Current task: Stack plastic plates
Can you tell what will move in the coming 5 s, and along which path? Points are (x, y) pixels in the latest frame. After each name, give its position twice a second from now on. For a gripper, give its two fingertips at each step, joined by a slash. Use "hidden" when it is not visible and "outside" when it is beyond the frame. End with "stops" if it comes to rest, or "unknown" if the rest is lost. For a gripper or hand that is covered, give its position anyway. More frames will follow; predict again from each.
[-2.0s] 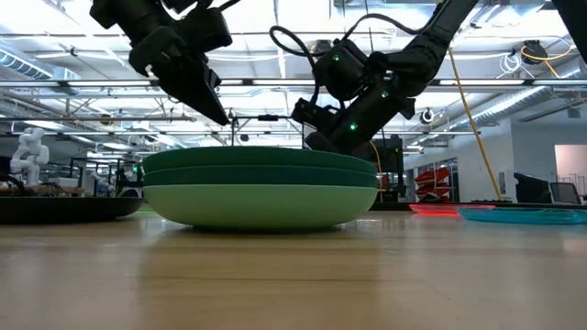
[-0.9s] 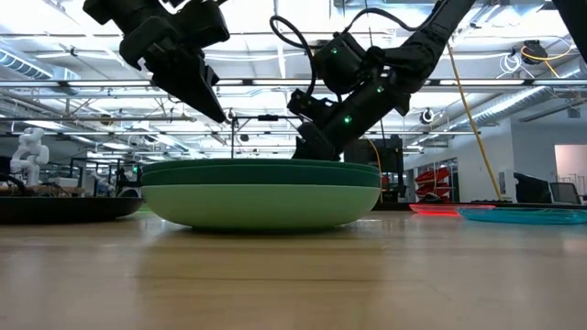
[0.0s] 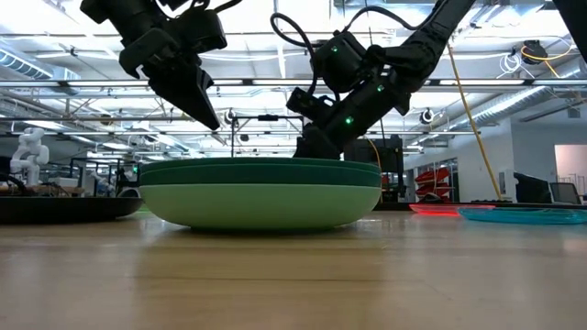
tan plate: hidden hidden hidden hidden (317, 129) (328, 153) hidden (331, 207) stops
robot's left gripper: (217, 127)/(217, 127) (217, 127)/(217, 127) (217, 127)/(217, 127) (220, 126)/(220, 126) (225, 107)/(225, 107) (219, 107)/(219, 107) (199, 120)/(199, 120) (157, 139)/(157, 139) (107, 149)/(106, 149) (74, 190)/(63, 193) (68, 220)/(62, 223)
robot's right gripper: (277, 180)/(278, 179) (277, 178)/(277, 178) (275, 174)/(275, 174) (283, 135)/(283, 135) (330, 118)/(330, 118) (339, 149)/(339, 149) (343, 189)/(343, 189) (345, 203)/(349, 203) (341, 190)/(348, 191) (331, 158)/(338, 160) (325, 146)/(331, 149)

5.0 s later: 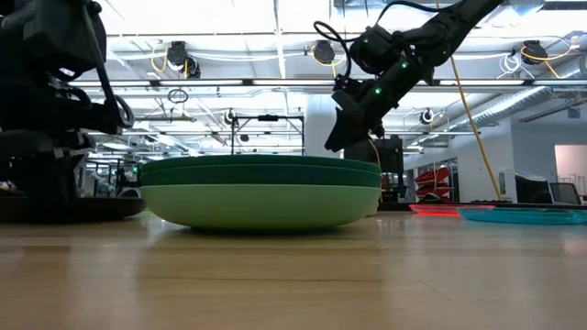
black plate: (64, 210) (113, 142) (199, 99) (264, 117) (271, 137) (262, 141) hidden hidden hidden hidden hidden
robot's left gripper: (68, 220)/(62, 223) (86, 157)/(85, 157) (199, 58)/(199, 57) (254, 119)/(254, 119) (251, 132)/(248, 131) (233, 130)/(230, 127) (232, 137)/(221, 124) (235, 99)/(218, 93) (228, 54)/(212, 48) (221, 65)/(206, 59) (219, 66)/(206, 59)
robot's right gripper: (325, 146)/(331, 149) (323, 145)/(328, 148) (323, 147)/(329, 149) (327, 150)/(332, 152) (327, 150)/(332, 152) (327, 150)/(332, 152) (327, 150)/(332, 152) (349, 170)/(356, 173) (366, 202)/(376, 203) (365, 206)/(374, 207) (341, 189)/(350, 192)

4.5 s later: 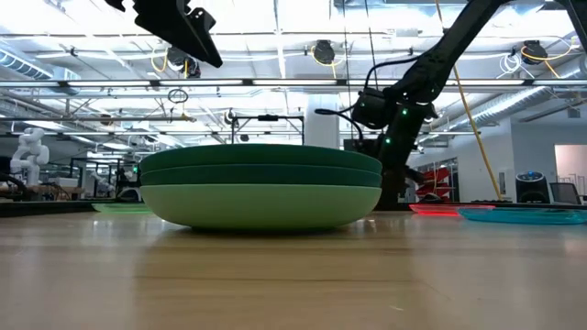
tan plate: hidden hidden hidden hidden hidden hidden hidden (305, 145) (278, 129) hidden hidden
robot's left gripper: (221, 65)/(206, 59) (219, 66)/(206, 59) (223, 62)/(210, 55) (217, 93)/(203, 90) (217, 92)/(204, 90) (211, 86)/(198, 83) (213, 85)/(200, 82) (199, 99)/(184, 99) (181, 76)/(168, 71) (179, 71)/(167, 66) (179, 72)/(167, 66)
robot's right gripper: (365, 206)/(374, 207) (341, 189)/(350, 192) (306, 154)/(312, 158) (312, 172)/(309, 170) (307, 192)/(304, 188) (310, 211)/(306, 209) (308, 209)/(308, 209) (313, 153)/(313, 153) (298, 118)/(298, 118) (280, 143)/(278, 144) (333, 131)/(326, 140)

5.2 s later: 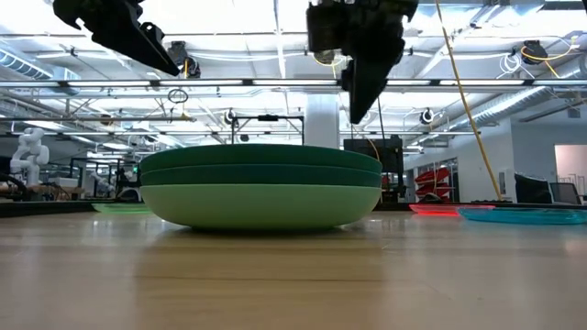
translucent blue plate: (526, 215) (526, 215) (526, 215) (526, 215) (509, 213) (502, 213) (415, 170) (330, 126) (287, 135) hidden hidden
robot's right gripper: (359, 113)/(355, 124) (436, 157)/(441, 163) (487, 201)/(493, 200) (485, 217)/(489, 214) (480, 219)/(481, 218) (480, 218)/(480, 218) (408, 155)/(408, 155) (337, 92)/(337, 92) (311, 120)/(311, 120) (316, 133)/(310, 134) (354, 143)/(348, 145)

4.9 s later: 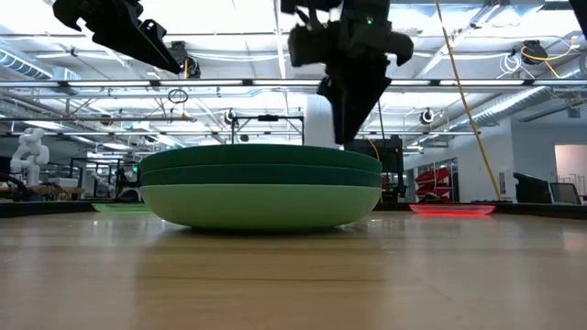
translucent red plate: (452, 210) (452, 210) (452, 210) (452, 210) (452, 210) (442, 209) (387, 173) hidden hidden hidden hidden
robot's left gripper: (181, 71)/(167, 66) (179, 72)/(166, 67) (178, 73)/(166, 68) (179, 73)/(166, 68) (179, 73)/(166, 68) (179, 73)/(166, 68) (180, 72)/(167, 67) (180, 71)/(168, 65) (185, 64)/(174, 59) (187, 65)/(178, 60) (167, 111)/(178, 109)
robot's right gripper: (347, 143)/(341, 145) (357, 150)/(360, 152) (415, 192)/(422, 190) (406, 198)/(413, 196) (417, 214)/(424, 211) (416, 211)/(417, 211) (380, 161)/(380, 161) (328, 102)/(328, 102) (312, 113)/(311, 113) (322, 134)/(313, 131) (369, 120)/(361, 119)

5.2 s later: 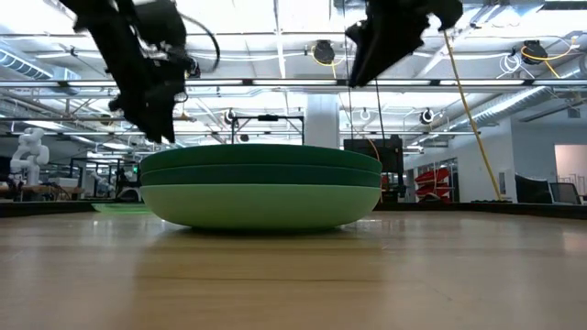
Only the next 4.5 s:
translucent lime green plate: (132, 209) (132, 209) (132, 209) (132, 209) (132, 209) (139, 207) (178, 159) (224, 98) (249, 90) (245, 113)
robot's left gripper: (161, 142)/(173, 141) (140, 192)/(153, 195) (152, 207)/(163, 211) (155, 210)/(162, 213) (158, 210)/(161, 212) (158, 209)/(158, 209) (176, 165)/(176, 165) (207, 86)/(207, 86) (229, 52)/(229, 52) (223, 77)/(221, 75)
robot's right gripper: (360, 89)/(353, 90) (348, 67)/(343, 69) (348, 73)/(343, 74) (347, 73)/(343, 74) (348, 73)/(344, 75) (350, 75)/(345, 76) (354, 79)/(349, 80) (361, 75)/(355, 78) (367, 71)/(360, 74) (372, 70)/(365, 74)

